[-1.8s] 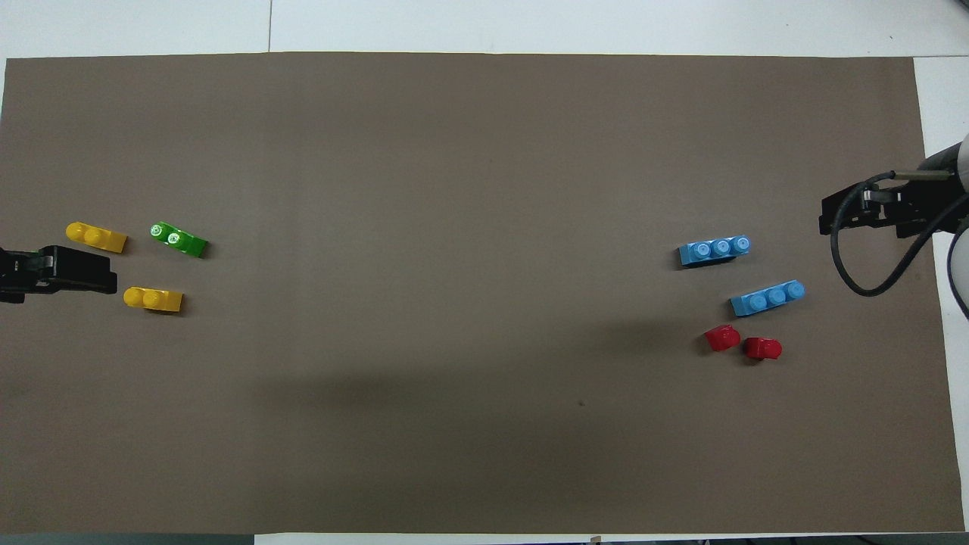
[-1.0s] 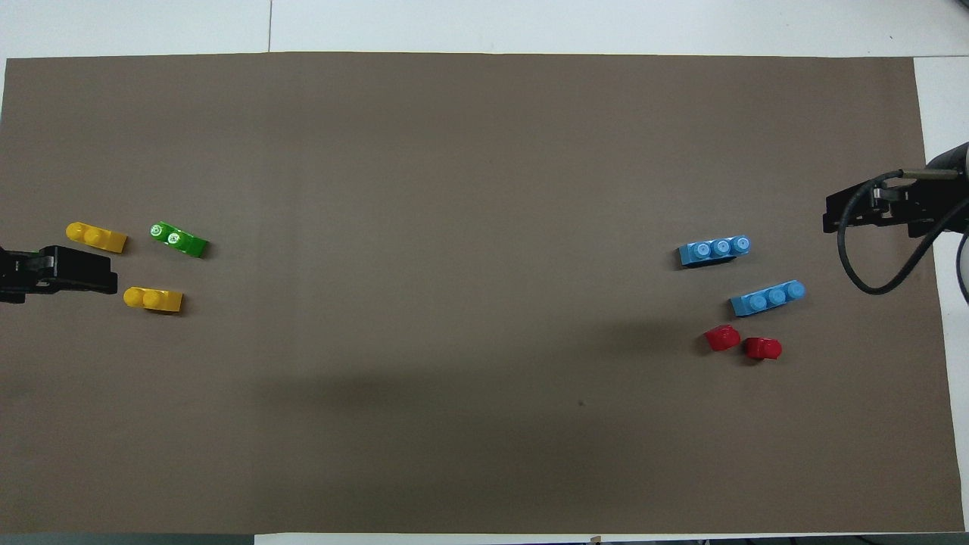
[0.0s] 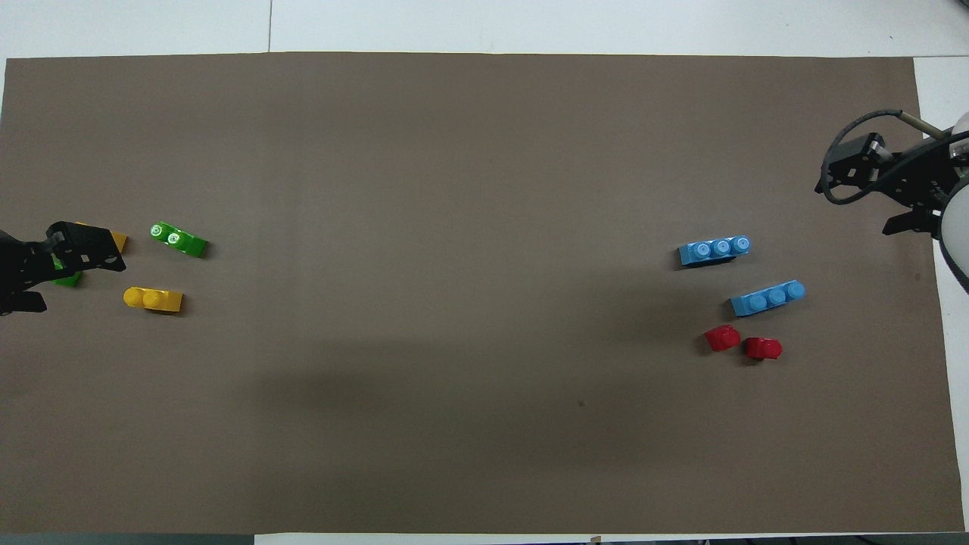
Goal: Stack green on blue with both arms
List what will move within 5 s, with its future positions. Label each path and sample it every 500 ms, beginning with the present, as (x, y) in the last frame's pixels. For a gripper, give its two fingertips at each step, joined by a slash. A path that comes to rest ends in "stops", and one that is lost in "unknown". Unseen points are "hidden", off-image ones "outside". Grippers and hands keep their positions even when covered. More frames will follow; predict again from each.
robot's left gripper: (112, 262)/(37, 299) (120, 249)/(63, 303) (135, 231)/(92, 287) (144, 207)/(116, 262) (159, 202)/(135, 254) (173, 194)/(148, 244) (179, 196)/(156, 244) (179, 200)/(156, 248) (178, 200)/(155, 247) (175, 215)/(165, 236) (174, 216)/(166, 233)
robot's right gripper: (890, 223)/(825, 186) (834, 233)/(803, 169) (818, 228)/(797, 167) (786, 236)/(771, 177) (776, 245)/(761, 188) (763, 250)/(750, 194) (758, 253)/(744, 199) (754, 257)/(739, 203) (750, 263)/(735, 211) (745, 269)/(730, 217) (743, 268)/(729, 218)

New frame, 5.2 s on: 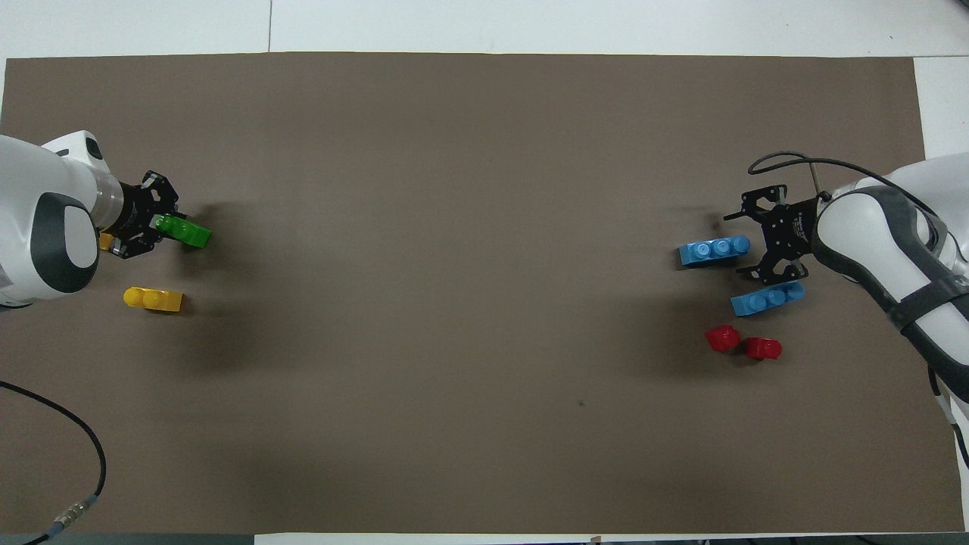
green toy brick: (183, 230) (177, 224) (185, 226) (228, 228) (260, 232) (312, 248) (347, 267) (372, 273) (391, 278) (416, 286) (429, 288)
blue toy brick: (715, 250) (716, 242) (701, 232) (624, 233) (570, 235) (500, 245) (481, 262) (472, 274) (468, 282) (470, 289) (472, 291)
robot's left gripper: (176, 214)/(168, 232) (171, 208)/(161, 225) (174, 211)/(164, 231) (216, 215)/(210, 237) (260, 220)/(259, 243) (294, 235)/(294, 258) (335, 257)/(335, 280) (359, 260)/(360, 283) (382, 269)/(383, 292) (404, 276)/(405, 298) (422, 277)/(422, 298)
robot's right gripper: (741, 267)/(728, 218) (737, 245)/(733, 226) (731, 221)/(727, 200) (652, 230)/(648, 208) (566, 244)/(565, 222) (520, 260)/(521, 239) (501, 274)/(502, 253) (492, 286)/(493, 266) (490, 295)/(492, 275) (494, 300)/(496, 281) (494, 302)/(496, 282)

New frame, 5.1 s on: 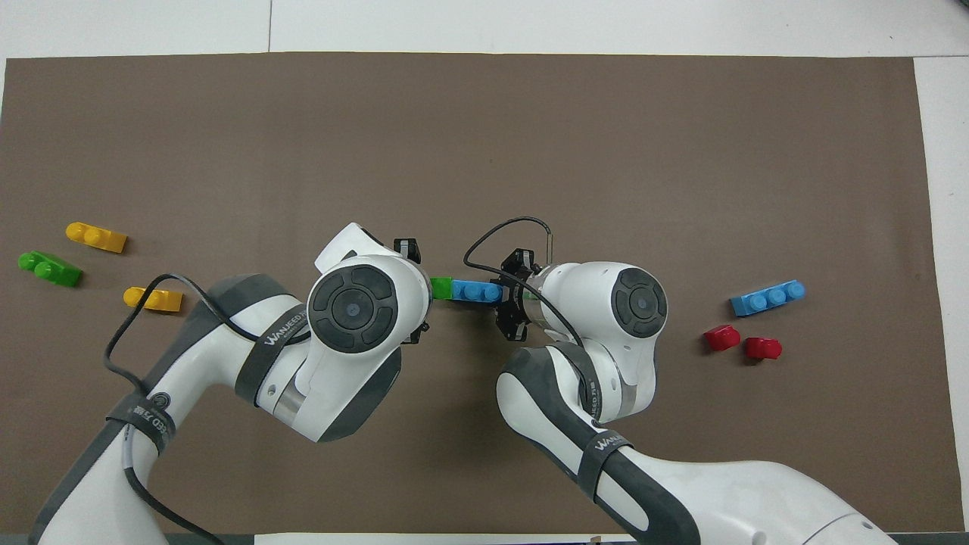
green toy brick: (430, 288) (459, 301) stops
robot's left gripper: (425, 278)/(425, 299) (444, 287)/(444, 308) (444, 286)/(443, 306) (443, 284)/(442, 304) (441, 275)/(439, 309) (404, 234)/(400, 290) (350, 220)/(330, 273) (278, 208)/(238, 252) (220, 219)/(157, 242) (181, 245)/(108, 249) (166, 269)/(89, 275)
robot's right gripper: (494, 302)/(496, 283) (491, 306)/(492, 286) (491, 306)/(492, 286) (490, 307)/(491, 287) (490, 307)/(491, 287) (493, 315)/(496, 277) (527, 312)/(525, 264) (620, 298)/(598, 248) (715, 280)/(669, 242) (837, 253)/(775, 230) (905, 235)/(829, 229)

